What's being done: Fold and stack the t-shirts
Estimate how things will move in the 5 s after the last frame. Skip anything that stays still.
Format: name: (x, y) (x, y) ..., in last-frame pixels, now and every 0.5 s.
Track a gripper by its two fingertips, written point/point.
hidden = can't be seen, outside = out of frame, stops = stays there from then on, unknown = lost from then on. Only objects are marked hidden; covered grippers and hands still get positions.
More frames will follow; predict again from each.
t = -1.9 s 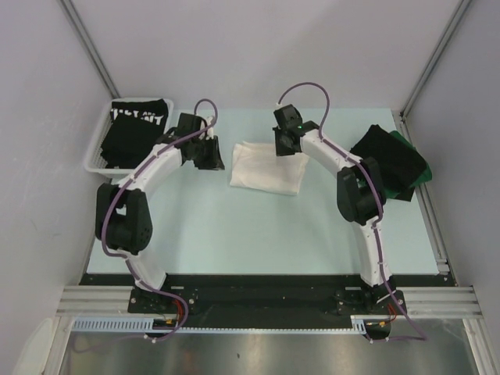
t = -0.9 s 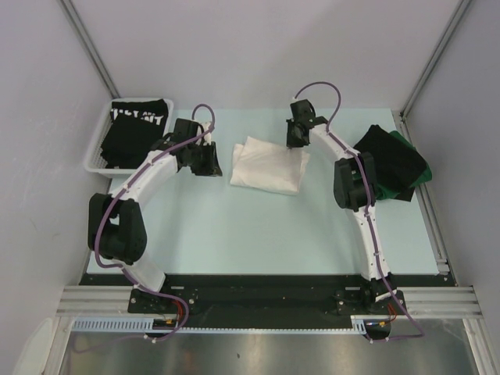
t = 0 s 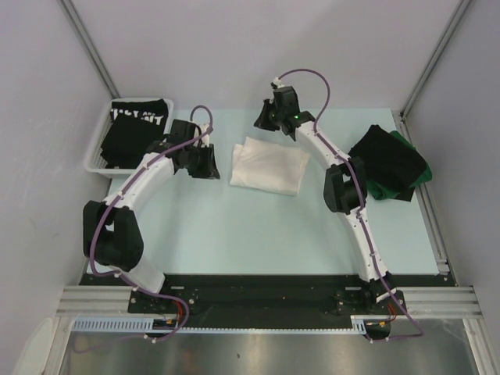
robot's left gripper: (215, 177)/(219, 177) (214, 180)/(218, 179) (214, 180)/(218, 180) (214, 182)/(218, 182) (214, 183)/(218, 183) (214, 183)/(218, 183) (213, 183)/(218, 183) (214, 184)/(218, 184) (215, 184)/(219, 184) (236, 180)/(236, 180) (252, 161)/(252, 161)
robot's right gripper: (256, 126)/(256, 126) (255, 142)/(255, 142) (255, 149)/(255, 149) (254, 141)/(254, 141) (253, 142)/(253, 142) (252, 152)/(252, 152) (251, 148)/(251, 148) (254, 149)/(254, 149) (257, 152)/(257, 152) (272, 147)/(272, 147) (272, 169)/(272, 169)

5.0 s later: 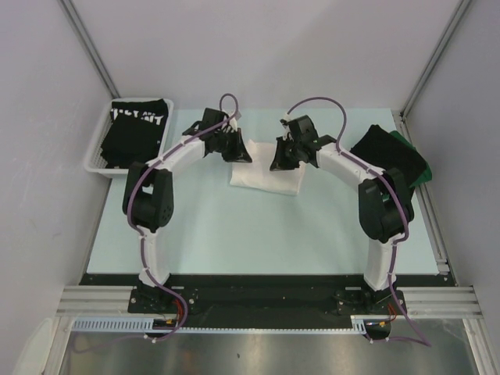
robot's left gripper: (252, 161)/(252, 161) (254, 169)/(254, 169) (248, 177)/(248, 177) (247, 175)/(248, 175) (247, 161)/(249, 160) (243, 166)/(245, 166) (241, 168)/(244, 168) stops
robot's right gripper: (272, 169)/(272, 169) (280, 174)/(280, 174) (287, 191)/(287, 191) (290, 189)/(291, 189) (291, 183)/(296, 184) (294, 197)/(303, 200) (294, 202)/(303, 206) (293, 197)/(300, 201) (292, 198)/(299, 203) (290, 195)/(296, 200) (285, 193)/(293, 201)

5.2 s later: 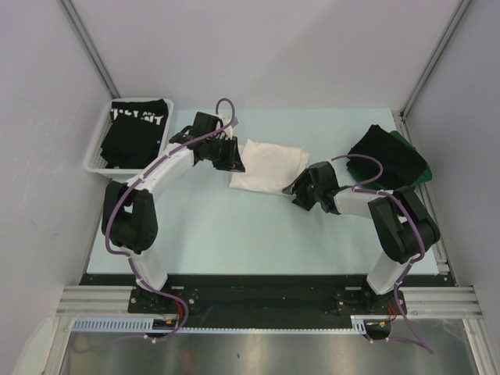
folded white t-shirt: (268, 169) (268, 169) (268, 169) (270, 169) (273, 174) (272, 184) (274, 188) stops
robot's left gripper: (242, 170)/(244, 170) (241, 171)/(244, 171) (241, 172)/(244, 172) (241, 172)/(243, 172) (241, 172)/(244, 172) (248, 164)/(251, 164) (250, 154)/(256, 153) (248, 157)/(258, 155) (246, 163)/(258, 160) (250, 164)/(261, 158) (255, 168)/(266, 162)
robot's right gripper: (284, 191)/(293, 200) (290, 199)/(291, 200) (290, 198)/(291, 199) (292, 199)/(292, 199) (294, 204)/(294, 204) (287, 219)/(287, 219) (290, 223)/(290, 223) stops

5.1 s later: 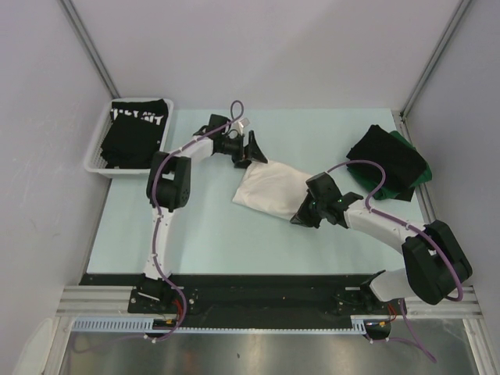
folded white t-shirt: (276, 188) (277, 188) (285, 183) (305, 165) (320, 146) (348, 130) (374, 149) (382, 147) (387, 150) (385, 152) (380, 154)
robot's left gripper: (257, 169)/(268, 163) (264, 172)/(264, 172) (269, 169)/(269, 169) (297, 149)/(297, 149) (303, 129)/(303, 129) (333, 111)/(333, 111) (345, 139)/(345, 139) (357, 144)/(357, 144) (362, 152)/(362, 152) (352, 159)/(352, 159) (343, 156)/(347, 155)
robot's right gripper: (292, 221)/(292, 221) (293, 221)/(293, 221) (303, 209)/(303, 209) (333, 183)/(333, 183) (358, 156)/(358, 156) (396, 145)/(396, 145) (420, 150)/(420, 150) (425, 132)/(425, 132) (435, 150)/(435, 150) (428, 157)/(428, 157) (431, 160)/(431, 160)

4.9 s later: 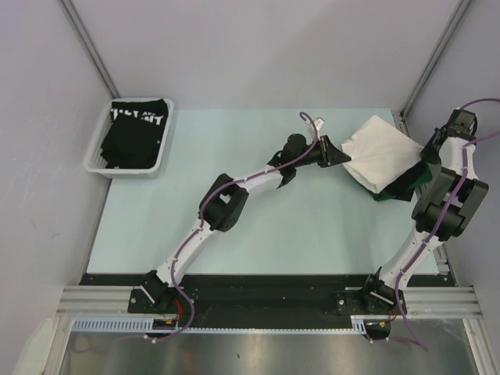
robot's left gripper: (348, 158)/(349, 158) (330, 152)/(341, 150) (326, 152)/(336, 151) (320, 154)/(331, 152) (309, 146)/(319, 146) (307, 149)/(319, 149) stops
robot's right gripper: (427, 160)/(427, 160) (426, 149)/(450, 160) (425, 121)/(454, 131) (432, 131)/(458, 145) (425, 137)/(447, 154) (419, 137)/(436, 155) (412, 136)/(426, 153) (412, 143)/(414, 145) (414, 144)/(414, 144) (421, 142)/(421, 142) (427, 141)/(427, 141)

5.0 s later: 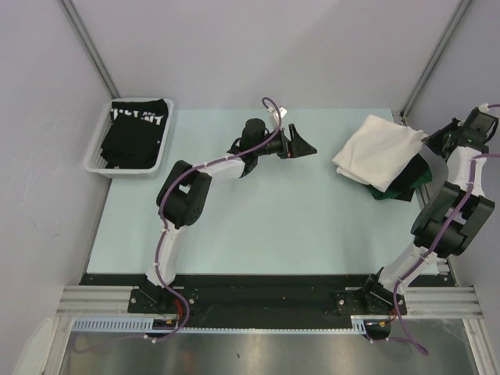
folded white t-shirt: (379, 152) (381, 152) (382, 153) (383, 153) (383, 153) (383, 153) (385, 151) (389, 146) (393, 148) (396, 154) (390, 157)
robot's left gripper: (305, 151)/(316, 150) (306, 152)/(317, 151) (327, 162)/(336, 160) (339, 161)/(348, 160) (338, 168)/(348, 165) (347, 166)/(348, 166) (349, 160)/(349, 160) (352, 145)/(352, 145) (356, 147)/(356, 147) (360, 163)/(360, 163) (357, 164)/(357, 164)
robot's right gripper: (426, 140)/(426, 140) (429, 145)/(429, 145) (430, 147)/(430, 147) (430, 148)/(430, 148) (430, 148)/(430, 148) (430, 148)/(430, 148) (433, 147)/(433, 147) (440, 138)/(440, 138) (444, 138)/(444, 138) (449, 142)/(449, 142) (432, 159)/(432, 159)

